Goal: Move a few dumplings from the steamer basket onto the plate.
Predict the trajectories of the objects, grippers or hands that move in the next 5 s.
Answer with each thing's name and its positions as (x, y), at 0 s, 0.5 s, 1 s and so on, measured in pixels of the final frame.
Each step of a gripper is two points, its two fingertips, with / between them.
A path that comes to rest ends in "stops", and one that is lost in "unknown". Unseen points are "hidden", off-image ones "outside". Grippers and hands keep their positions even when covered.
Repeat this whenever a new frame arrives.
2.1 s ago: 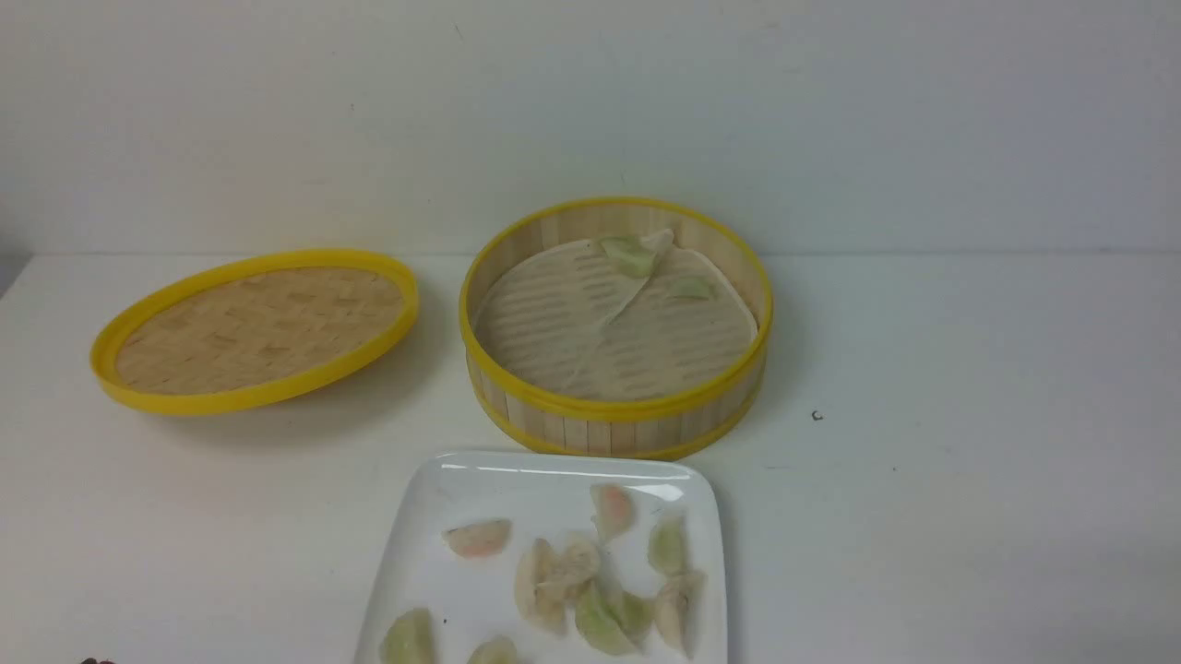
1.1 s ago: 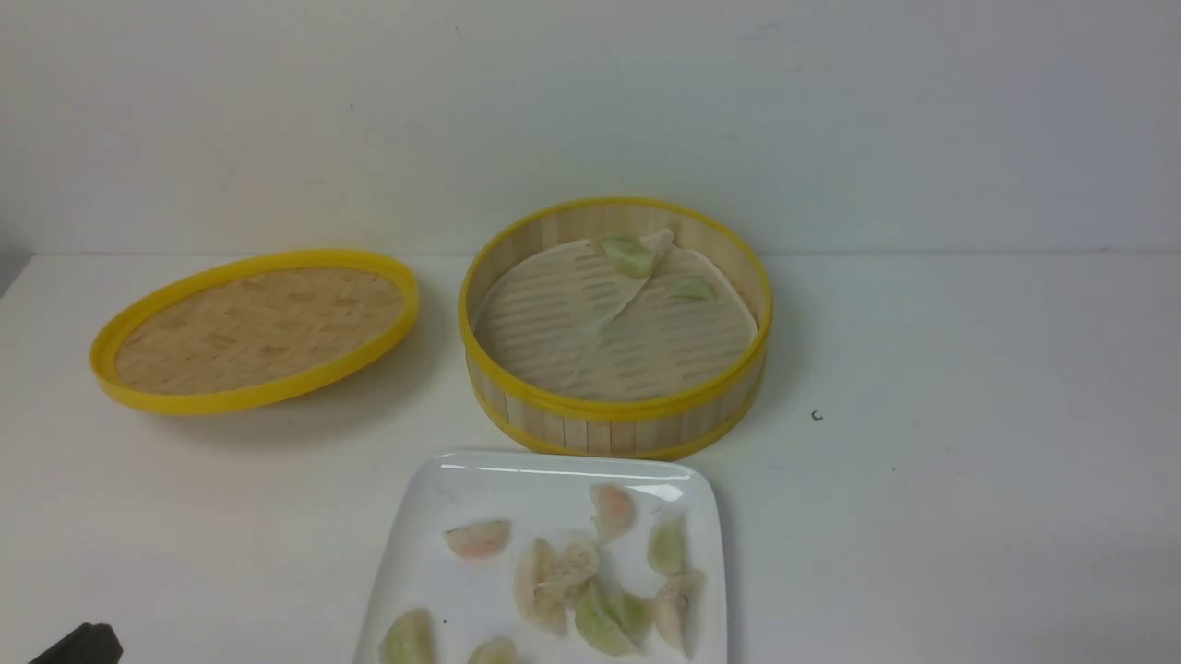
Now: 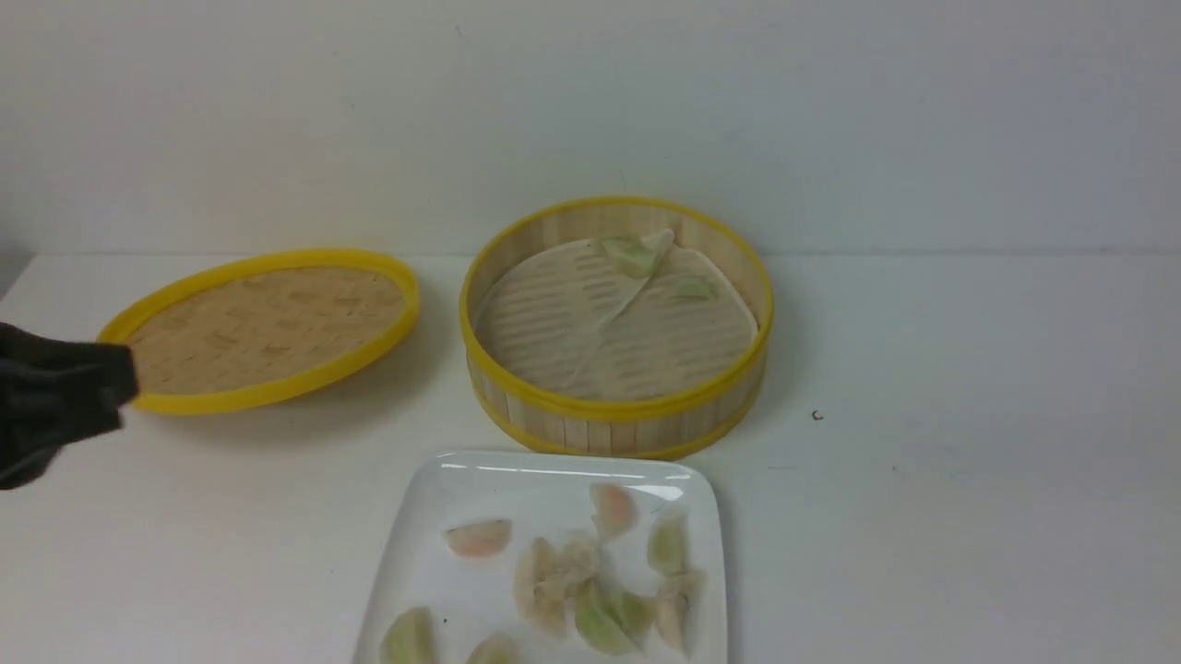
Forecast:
small green dumpling: (690, 290) (690, 290) (690, 290) (690, 290) hidden hidden hidden (624, 552) stops
robot's left gripper: (111, 369)/(111, 369) (164, 521)/(164, 521) outside outside (29, 576)/(29, 576) (27, 572)/(27, 572) (27, 572)/(27, 572) (27, 572)/(27, 572) (27, 573)/(27, 573) (48, 607)/(48, 607) (59, 629)/(59, 629)
robot's right gripper: outside (902, 269)/(902, 269) (637, 171)/(637, 171) (678, 278)/(698, 265) (677, 295)/(712, 265) (685, 254)/(695, 248) (638, 362)/(650, 355) (605, 515)/(645, 484) (628, 239)/(678, 203) (622, 266)/(663, 233) (619, 287)/(651, 247)

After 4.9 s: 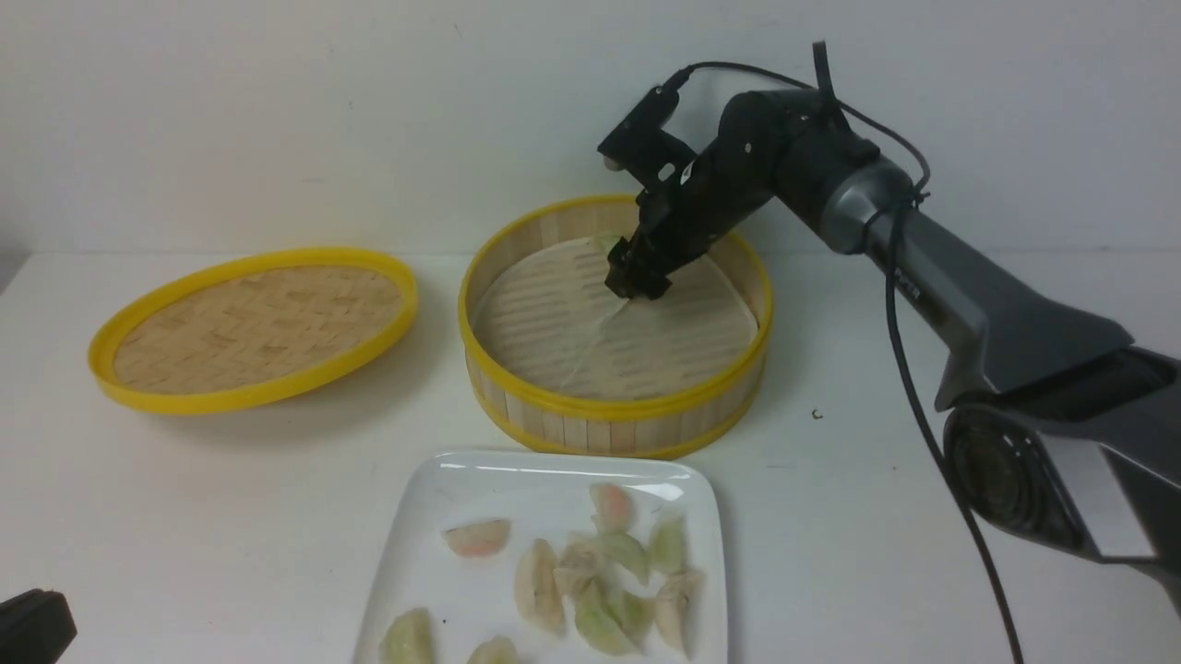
robot's left gripper: (54, 618)/(54, 618) (65, 643)/(65, 643) (54, 620)/(54, 620) (50, 612)/(50, 612) (50, 612)/(50, 612) (50, 612)/(50, 612) (35, 584)/(35, 584) (42, 584)/(42, 584) (43, 584)/(43, 584) outside outside
robot's right gripper: (618, 284)/(651, 245) (634, 277)/(646, 262) (646, 213)/(664, 202) (685, 428)/(706, 412) (637, 631)/(678, 591) (831, 309)/(839, 304) outside outside stops

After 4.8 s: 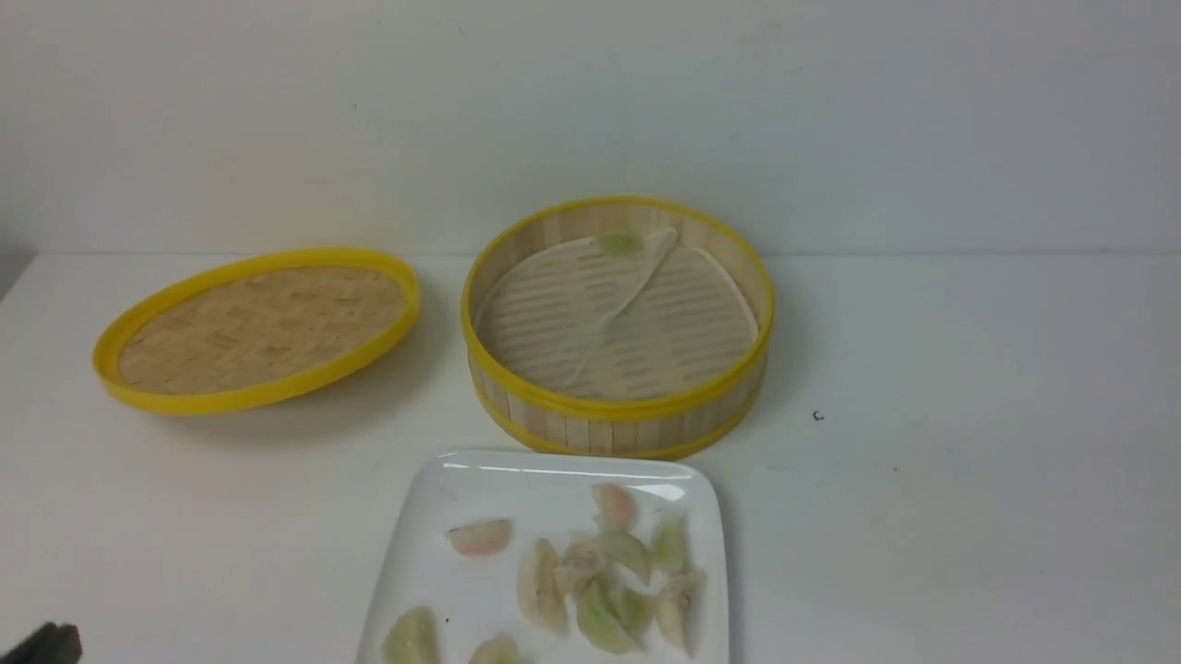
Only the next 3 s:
robot's left gripper: (66, 639)/(66, 639) outside stops

